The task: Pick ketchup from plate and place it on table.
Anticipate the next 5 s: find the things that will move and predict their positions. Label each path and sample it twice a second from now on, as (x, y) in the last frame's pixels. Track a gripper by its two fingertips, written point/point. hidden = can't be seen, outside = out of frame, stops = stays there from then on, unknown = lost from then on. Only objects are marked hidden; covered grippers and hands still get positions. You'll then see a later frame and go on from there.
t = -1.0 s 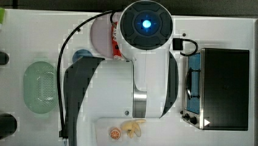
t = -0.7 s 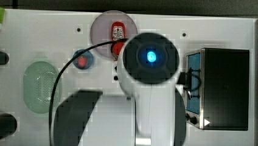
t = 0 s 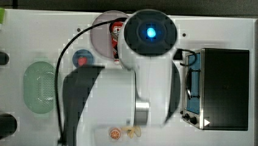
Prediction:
red ketchup bottle: (118, 41) (118, 41) hidden hidden hidden hidden hidden hidden hidden hidden (155, 48)
gripper: (144, 75)/(124, 56) (136, 68)/(117, 57) (129, 54)/(110, 49) (129, 50)/(111, 47) (127, 46)/(111, 44) (127, 42)/(111, 41) (123, 42)/(112, 41) (124, 44)/(113, 43) (129, 35)/(115, 32) (146, 37)/(129, 31) (157, 66)/(143, 58)

